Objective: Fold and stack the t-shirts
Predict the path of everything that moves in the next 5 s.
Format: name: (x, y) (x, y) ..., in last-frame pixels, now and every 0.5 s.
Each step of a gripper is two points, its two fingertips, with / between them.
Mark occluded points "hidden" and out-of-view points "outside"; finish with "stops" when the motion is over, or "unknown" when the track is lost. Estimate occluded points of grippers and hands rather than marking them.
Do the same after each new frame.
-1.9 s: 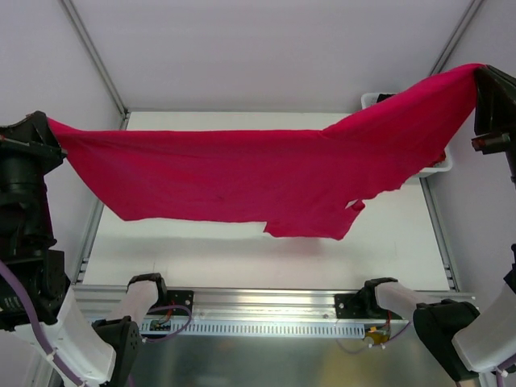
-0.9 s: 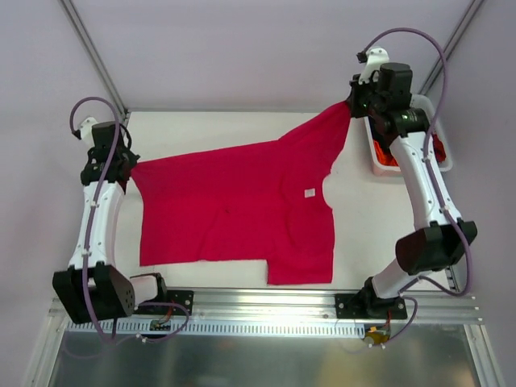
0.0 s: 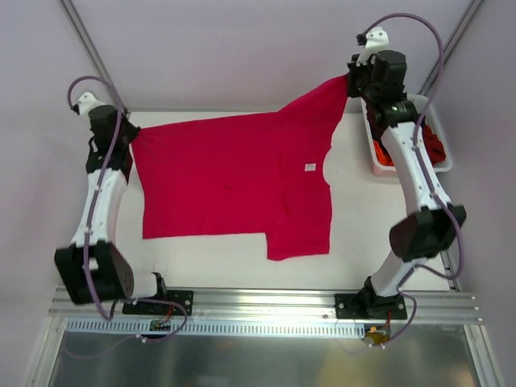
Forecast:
crimson t-shirt: (244, 172) (294, 141) (273, 182) (256, 201) (251, 198) (248, 193) (245, 187) stops
robot's left gripper: (127, 123)/(127, 123) (88, 121)/(89, 120) (35, 121)/(37, 120) (111, 142)/(112, 141) (133, 162)/(134, 161) (138, 141)/(139, 140) (146, 125)/(147, 124) (152, 123)/(153, 123) (152, 123)/(153, 123) (154, 127)/(154, 127) (152, 129)/(152, 128)
robot's right gripper: (349, 75)/(349, 75) (429, 72)/(429, 72) (484, 83)/(484, 83) (371, 85)/(371, 85) (348, 102)/(348, 102) (332, 96)/(332, 96) (327, 87)/(327, 87) (327, 93)/(327, 93) stops

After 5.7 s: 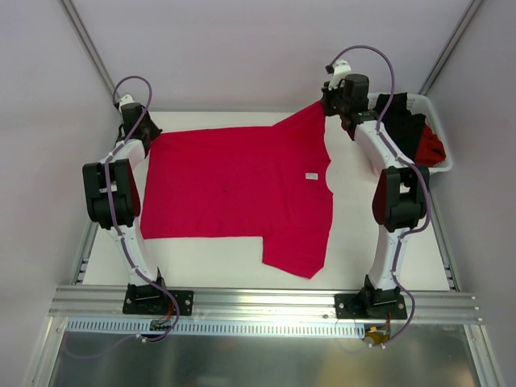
crimson t-shirt: (243, 188) (243, 194) (243, 201) (243, 204) (243, 205) (243, 206) stops
robot's left gripper: (154, 129)/(155, 129) (154, 136)/(155, 136) (152, 146)/(152, 145) (152, 155)/(153, 155) (152, 164)/(153, 163) (151, 168)/(152, 168) (150, 174)/(151, 174) (147, 177)/(148, 177) (146, 179)/(147, 179) (145, 179)/(147, 179) (121, 164)/(148, 162)
robot's right gripper: (322, 102)/(322, 102) (324, 115)/(324, 115) (326, 139)/(326, 139) (325, 155)/(325, 155) (326, 166)/(326, 166) (326, 176)/(326, 176) (327, 183)/(327, 183) (326, 189)/(326, 189) (324, 191)/(324, 191) (324, 194)/(324, 194) (315, 191)/(337, 185)

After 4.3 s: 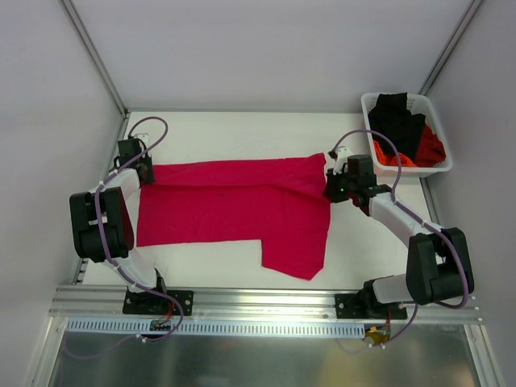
robot's left gripper: (145, 179)/(146, 179) (128, 173)/(152, 173) (134, 166)/(154, 157) (147, 178)/(158, 170) (147, 188)/(159, 179) (147, 191)/(159, 182) (147, 192)/(159, 183) (146, 191)/(159, 183) (148, 191)/(160, 183) (146, 186)/(161, 177) (156, 174)/(158, 173)
robot's right gripper: (324, 193)/(324, 193) (314, 200)/(334, 195) (307, 176)/(330, 177) (287, 175)/(309, 175) (284, 172)/(302, 172) (282, 179)/(295, 179) (289, 179)/(289, 179) (286, 184)/(286, 184) (276, 210)/(276, 210) (265, 218)/(287, 213) (285, 177)/(285, 177)

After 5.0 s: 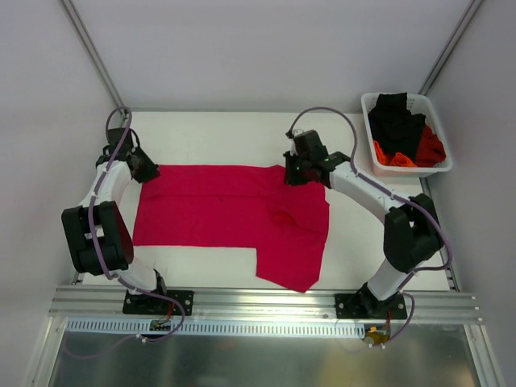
crimson t-shirt: (239, 216) (239, 216) (239, 216) (240, 215) (241, 206) (245, 186) (252, 177) stops
robot's left gripper: (157, 175)/(158, 173) (158, 175)/(159, 174) (162, 174)/(162, 174) (166, 179)/(166, 179) (169, 175)/(169, 175) (175, 152)/(175, 151) (163, 131)/(172, 117) (150, 180)/(171, 163) (143, 213)/(153, 194) (144, 211)/(151, 197) (148, 211)/(155, 200)
robot's right gripper: (285, 182)/(285, 182) (276, 216)/(276, 216) (284, 177)/(284, 177) (301, 192)/(301, 192) (301, 181)/(301, 181) (310, 159)/(310, 159) (303, 130)/(322, 136) (312, 175)/(335, 182) (325, 197)/(347, 211) (326, 201)/(347, 217) (329, 203)/(349, 220)

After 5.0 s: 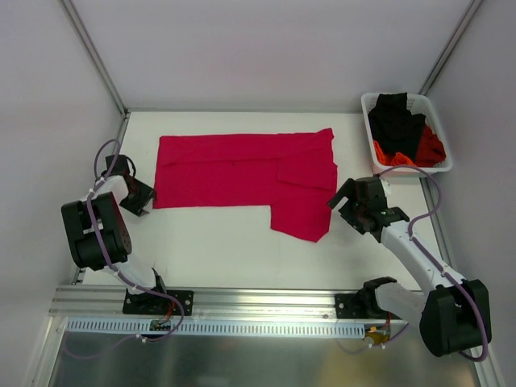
robot's left gripper: (147, 211)/(155, 200) (149, 208)/(153, 202) (150, 206)/(153, 202) (148, 205)/(157, 195) (152, 213)/(162, 203) (153, 207)/(158, 202) (155, 205)/(156, 204) (155, 204)/(156, 204) (155, 204)/(156, 204) (152, 197)/(153, 197) (151, 196)/(152, 195)
robot's right gripper: (329, 203)/(349, 220) (331, 205)/(351, 223) (332, 218)/(352, 237) (331, 220)/(351, 238) (331, 221)/(351, 239) (331, 220)/(351, 239) (323, 218)/(341, 238) (318, 225)/(332, 239) (324, 231)/(324, 231) (328, 219)/(328, 219) (328, 214)/(328, 214)

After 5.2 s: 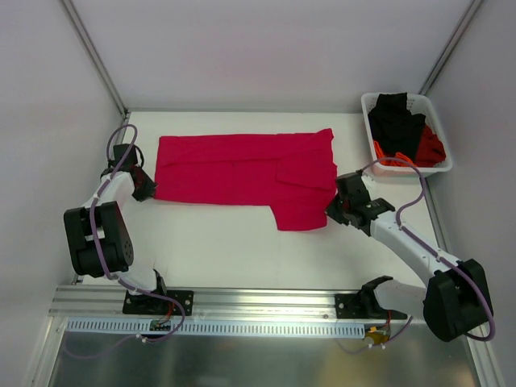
crimson t-shirt: (252, 174) (251, 172) (248, 163) (246, 159) (244, 157) stops
robot's left gripper: (151, 195)/(152, 194) (150, 190)/(151, 189) (148, 179)/(148, 179) (147, 174)/(148, 174) (144, 167)/(145, 166) (145, 163)/(146, 163) (146, 161)/(146, 160) (151, 156)/(152, 156) (151, 155)/(152, 154) (148, 155)/(159, 147) (142, 135)/(163, 123)
robot's right gripper: (327, 212)/(327, 212) (330, 198)/(330, 198) (335, 176)/(335, 176) (334, 158)/(334, 158) (334, 150)/(334, 150) (333, 144)/(333, 144) (332, 139)/(332, 139) (332, 136)/(332, 136) (329, 134)/(329, 134) (319, 126)/(332, 133) (316, 109)/(334, 118)

